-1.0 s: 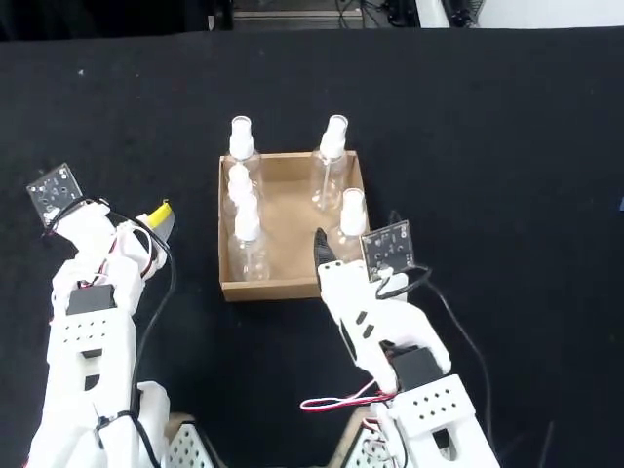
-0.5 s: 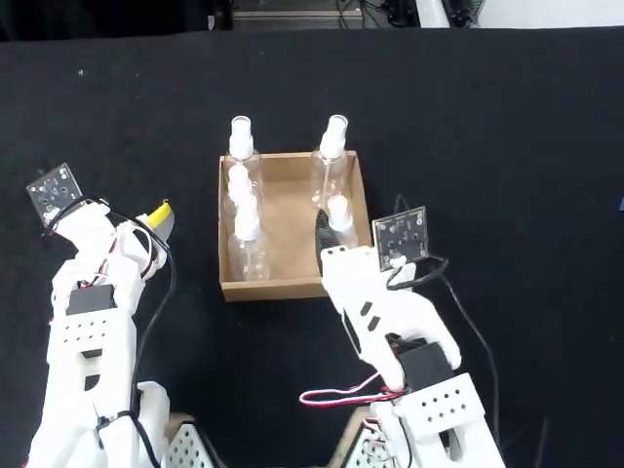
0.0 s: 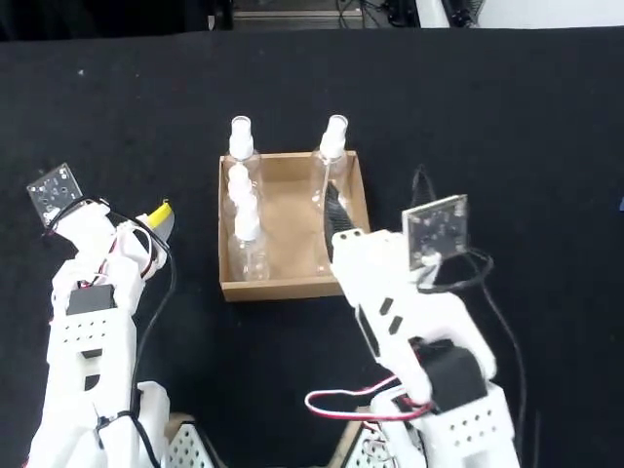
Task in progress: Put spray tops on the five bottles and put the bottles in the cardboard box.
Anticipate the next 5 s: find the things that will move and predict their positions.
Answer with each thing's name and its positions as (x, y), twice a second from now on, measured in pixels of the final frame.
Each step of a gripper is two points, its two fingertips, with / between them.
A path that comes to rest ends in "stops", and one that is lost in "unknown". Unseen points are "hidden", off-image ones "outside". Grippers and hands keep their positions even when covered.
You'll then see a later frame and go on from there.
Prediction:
left gripper: (109, 220)/(166, 202) (109, 220)/(166, 202) (109, 220)/(119, 218) (121, 229)/(129, 224) (130, 225)/(137, 220) (135, 257)/(143, 256) (142, 288)/(150, 289) (155, 313)/(163, 311) stops
right gripper: (330, 182)/(421, 167) (401, 163)/(432, 161) (448, 213)/(454, 214) (428, 246)/(435, 246) (417, 272)/(424, 273) (416, 279)/(423, 279) (415, 284)/(422, 284) (414, 291)/(421, 291) (411, 311)/(418, 311) (411, 312)/(418, 312) (404, 313)/(410, 313)

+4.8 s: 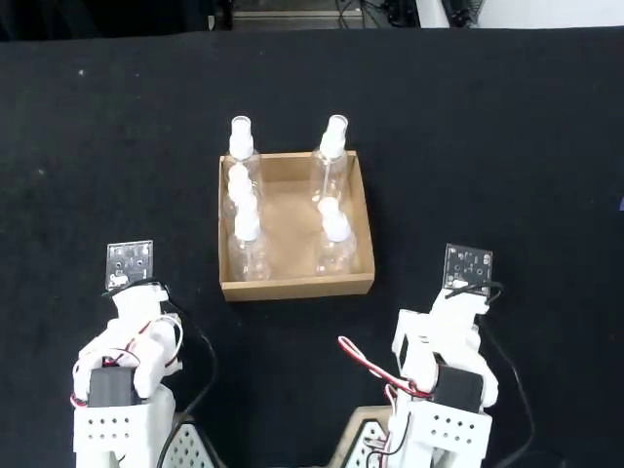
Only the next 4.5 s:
right gripper: (411, 312)/(418, 312) (392, 315)/(399, 314) (385, 317)/(392, 315) stops

